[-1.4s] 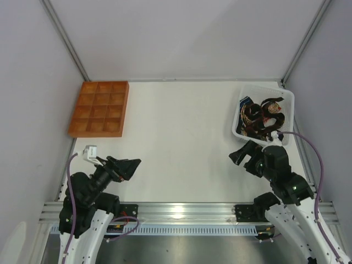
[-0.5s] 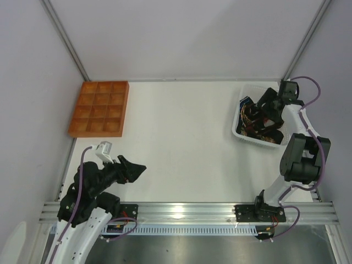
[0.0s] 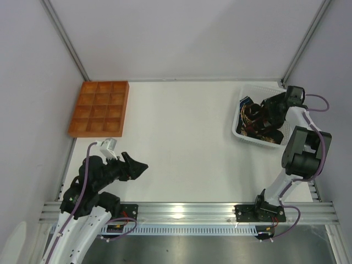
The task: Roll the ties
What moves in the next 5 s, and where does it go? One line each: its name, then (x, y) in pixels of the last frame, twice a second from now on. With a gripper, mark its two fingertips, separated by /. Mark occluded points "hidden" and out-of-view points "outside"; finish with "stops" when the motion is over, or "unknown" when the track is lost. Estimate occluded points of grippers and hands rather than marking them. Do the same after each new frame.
dark red patterned tie: (263, 117) (263, 117) (263, 117) (263, 117) (263, 115) (253, 87) (237, 63) (220, 65) (203, 67) (192, 101) (190, 127)
robot's left gripper: (136, 165)/(147, 165) (136, 165)/(147, 165) (136, 165)/(147, 165) (136, 166)/(147, 165) (136, 166)/(147, 165) (134, 155)/(145, 155) (112, 152)/(121, 152) (105, 157)/(114, 155) (108, 155)/(117, 153) (107, 162)/(117, 159) (116, 169)/(125, 164)
robot's right gripper: (262, 104)/(267, 117) (260, 95)/(261, 107) (262, 101)/(263, 114) (257, 101)/(259, 113) (257, 105)/(257, 105) (264, 59)/(264, 59) (236, 4)/(236, 4) (222, 7)/(222, 7) (217, 3)/(217, 3) (165, 116)/(165, 116) (160, 163)/(164, 164)

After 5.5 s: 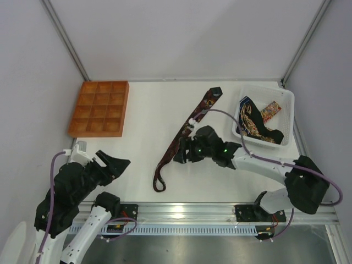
dark red patterned tie: (188, 131) (188, 131) (195, 130) (201, 129) stops
robot's left gripper: (118, 167)/(129, 160) (137, 172)/(145, 165) (145, 179)/(157, 173) (146, 177)/(159, 173) (154, 173)/(165, 170) (153, 175)/(163, 172) (157, 179)/(166, 177) (172, 175)/(178, 175) (173, 176)/(179, 175) (173, 180)/(179, 179) (162, 181)/(174, 180)
robot's right gripper: (174, 159)/(185, 157) (184, 126)/(187, 127) (190, 124)/(192, 124) (206, 118)/(210, 120) (181, 144)/(184, 144) (181, 161)/(183, 162) (186, 152)/(192, 152) (205, 107)/(210, 108) (215, 99)/(216, 99) (219, 99)/(220, 99) (216, 98)/(220, 99)

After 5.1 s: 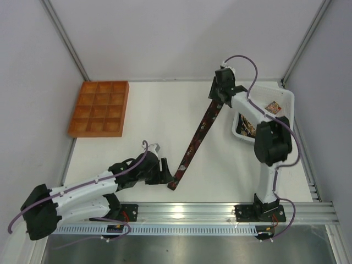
dark red patterned tie: (203, 130) (203, 130) (203, 130) (202, 130) (198, 127) (195, 127) stops
robot's left gripper: (161, 179)/(173, 179) (155, 179)/(163, 176) (156, 186)/(162, 182) (157, 186)/(163, 182) (143, 182)/(151, 177) (133, 173)/(143, 167) (130, 170)/(140, 163) (134, 180)/(143, 173) (136, 176)/(143, 170) (138, 175)/(145, 168) (143, 172)/(143, 172)
robot's right gripper: (211, 96)/(216, 97) (191, 169)/(194, 169) (182, 173)/(182, 173) (174, 185)/(174, 185) (157, 176)/(157, 176) (154, 172)/(154, 172) (147, 168)/(147, 168) (147, 170)/(147, 170) (151, 162)/(151, 162) stops

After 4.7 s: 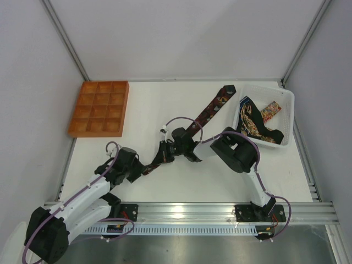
robot's left gripper: (139, 174)/(146, 168) (142, 169)/(142, 169) (142, 168)/(142, 168) (142, 168)/(142, 168) (146, 161)/(146, 161) (153, 158)/(153, 158) (153, 156)/(153, 156) (149, 159)/(149, 159) (148, 159)/(148, 159) (156, 156)/(156, 156) (157, 155)/(157, 155)
robot's right gripper: (153, 164)/(153, 164) (152, 164)/(152, 164) (153, 163)/(153, 163) (155, 162)/(155, 162) (152, 164)/(152, 164) (155, 164)/(155, 164) (163, 160)/(163, 160) (164, 155)/(164, 155) (159, 160)/(159, 160) (155, 165)/(155, 165) (159, 159)/(159, 159)

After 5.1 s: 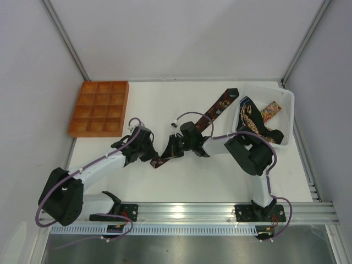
dark red patterned tie: (199, 127) (199, 127) (199, 128) (199, 128) (199, 128) (198, 129) (198, 129) (198, 129) (198, 128) (196, 131) (193, 135)
robot's left gripper: (157, 155)/(157, 155) (160, 157)/(160, 157) (158, 160)/(164, 157) (156, 161)/(164, 158) (157, 161)/(165, 159) (157, 162)/(165, 160) (151, 162)/(162, 158) (149, 174)/(156, 166) (153, 169)/(157, 163) (150, 168)/(150, 168) (146, 172)/(146, 172)
robot's right gripper: (162, 157)/(162, 157) (168, 152)/(168, 152) (171, 153)/(171, 153) (164, 148)/(164, 148) (158, 158)/(158, 158) (159, 163)/(159, 163) (160, 162)/(160, 162) (162, 162)/(162, 162) (162, 162)/(162, 162) (160, 163)/(160, 163) (156, 166)/(156, 166)

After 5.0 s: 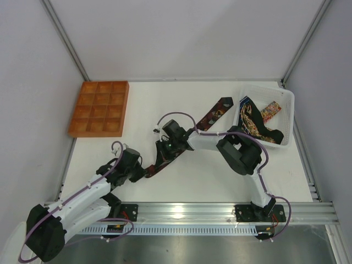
robot's left gripper: (146, 173)/(146, 173) (144, 174)/(144, 174) (144, 169)/(144, 169) (146, 168)/(146, 168) (149, 165)/(149, 165) (150, 163)/(150, 163) (154, 163)/(154, 163) (157, 161)/(157, 161) (158, 160)/(158, 160) (161, 159)/(161, 159) (162, 157)/(163, 157)
robot's right gripper: (156, 166)/(156, 166) (153, 166)/(153, 166) (151, 171)/(151, 171) (149, 171)/(149, 171) (154, 168)/(154, 168) (152, 168)/(152, 168) (152, 168)/(152, 168) (162, 164)/(162, 164) (167, 156)/(167, 156) stops

